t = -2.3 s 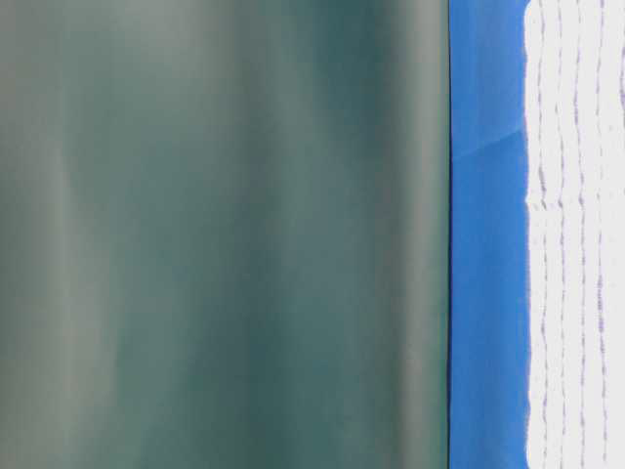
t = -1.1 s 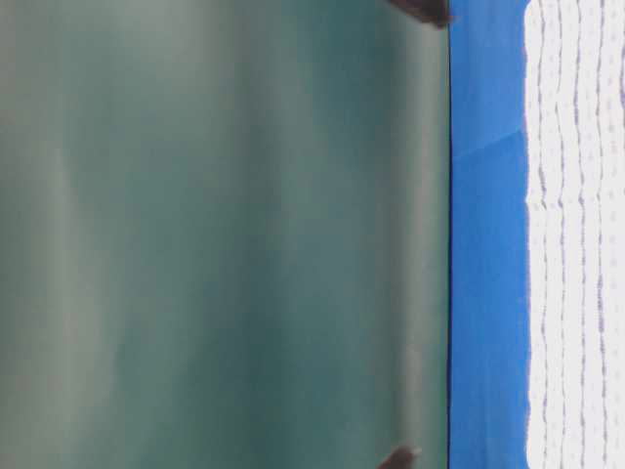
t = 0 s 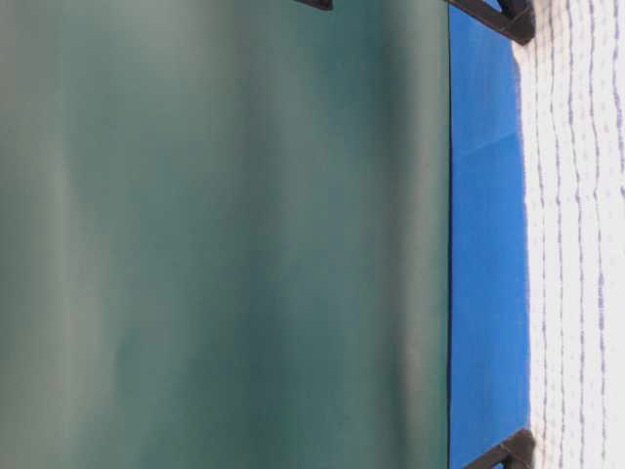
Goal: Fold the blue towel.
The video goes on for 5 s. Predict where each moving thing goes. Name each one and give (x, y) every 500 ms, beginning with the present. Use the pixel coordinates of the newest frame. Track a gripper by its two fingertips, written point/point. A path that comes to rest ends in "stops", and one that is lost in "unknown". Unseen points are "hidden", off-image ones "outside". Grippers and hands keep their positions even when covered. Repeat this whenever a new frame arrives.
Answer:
white towel with blue stripes: (578, 234) (573, 234) (565, 233) (570, 232) (596, 239) (616, 236) (619, 225) stops
left gripper: (527, 433)/(533, 440) (505, 431)/(511, 439) (482, 430)/(489, 438) outside outside outside outside outside outside outside outside
right gripper: (523, 42)/(532, 36) (507, 42)/(516, 36) (494, 28)/(502, 21) (498, 8)/(507, 2) outside outside outside outside outside outside outside

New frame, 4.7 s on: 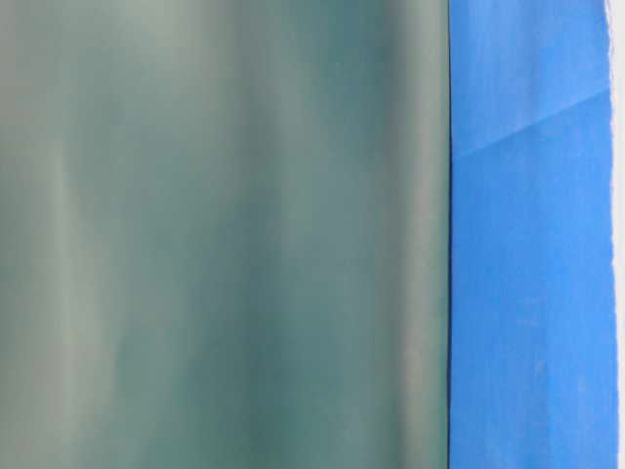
white towel with blue stripes: (619, 225) (618, 220) (578, 235) (528, 236) (499, 246) (500, 215) (526, 81) (534, 71) (543, 140) (552, 181) (554, 192)
left gripper: outside outside outside outside outside (386, 311)/(402, 323) (430, 38)/(449, 51) (478, 8)/(501, 12) (555, 92)/(578, 105) (607, 199)/(619, 209) (600, 243)/(603, 253)
right gripper: outside outside outside outside (367, 45)/(375, 37) (369, 92)/(377, 84) (364, 122)/(370, 114) (377, 131)/(384, 123) (382, 192)/(390, 185) (416, 228)/(423, 221) (429, 224)/(437, 217)

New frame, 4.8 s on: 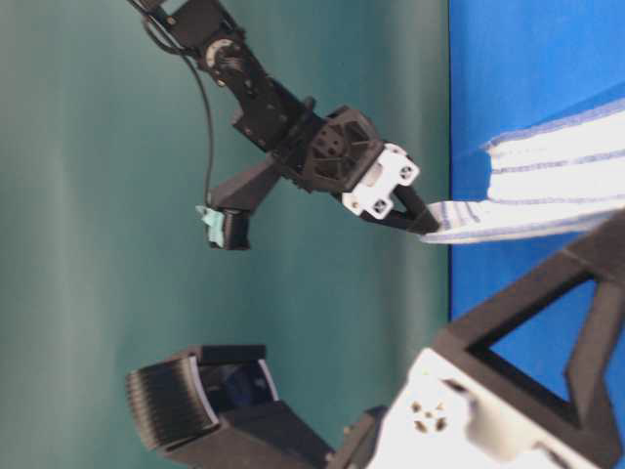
white towel with blue stripes: (553, 186) (557, 203) (561, 221) (561, 221) (561, 221) (561, 221) (560, 220) (559, 219) (559, 217) (555, 219) (535, 224)
left gripper: (623, 211)/(623, 221) (560, 294)/(568, 306) (495, 376)/(512, 392) (433, 383)/(446, 393) (410, 372)/(421, 379) (407, 347)/(416, 352) (438, 298)/(446, 303) (468, 280)/(474, 284) (497, 262)/(503, 266) (494, 277)/(501, 281) (454, 291)/(464, 298)
right gripper: (431, 233)/(438, 226) (426, 209)/(434, 202) (421, 186)/(429, 178) (430, 88)/(438, 80) (429, 68)/(437, 59) (432, 85)/(440, 77) (459, 152)/(466, 145) (478, 157)/(484, 150) (496, 162)/(503, 154) (496, 165)/(503, 157) (457, 164)/(466, 155)

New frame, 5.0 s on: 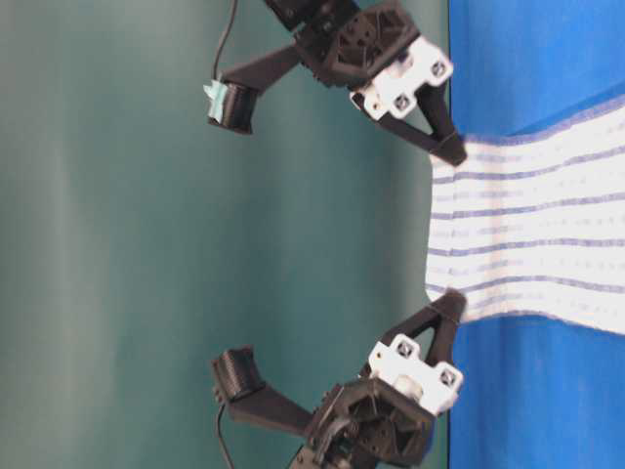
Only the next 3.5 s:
white towel with blue stripes: (535, 224) (558, 223) (581, 222) (603, 221) stops
left gripper: (454, 291)/(464, 298) (511, 315)/(518, 323) (568, 338)/(571, 348) (623, 361)/(623, 373) (623, 345)/(623, 379) (577, 358)/(587, 412) (498, 397)/(525, 459) outside
right gripper: (457, 164)/(466, 155) (511, 141)/(519, 131) (566, 119)/(572, 107) (620, 96)/(623, 83) (623, 92)/(623, 68) (562, 85)/(576, 42) (459, 78)/(496, 16) outside

